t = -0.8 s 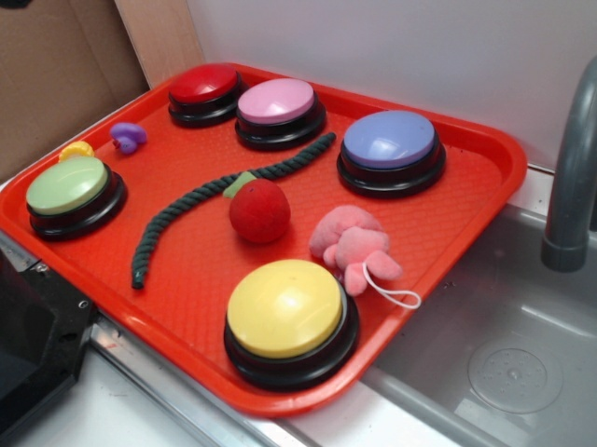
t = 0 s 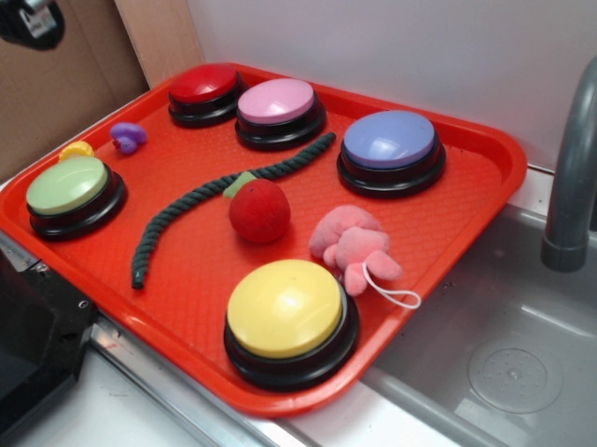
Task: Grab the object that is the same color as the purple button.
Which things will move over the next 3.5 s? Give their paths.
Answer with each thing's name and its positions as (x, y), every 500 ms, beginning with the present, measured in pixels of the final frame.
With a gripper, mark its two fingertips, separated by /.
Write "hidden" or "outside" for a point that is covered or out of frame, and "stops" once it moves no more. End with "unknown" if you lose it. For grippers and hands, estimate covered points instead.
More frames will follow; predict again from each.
purple rubber duck: (128, 137) (128, 137) (128, 137) (128, 137) (122, 137) (115, 137) (113, 117) (116, 74)
robot's right gripper: outside/(48, 37) (35, 83)/(92, 102) (63, 112)/(121, 122) (90, 116)/(146, 120) (107, 133)/(159, 136) (115, 134)/(149, 135) (110, 119)/(135, 119) (130, 51)/(149, 54)

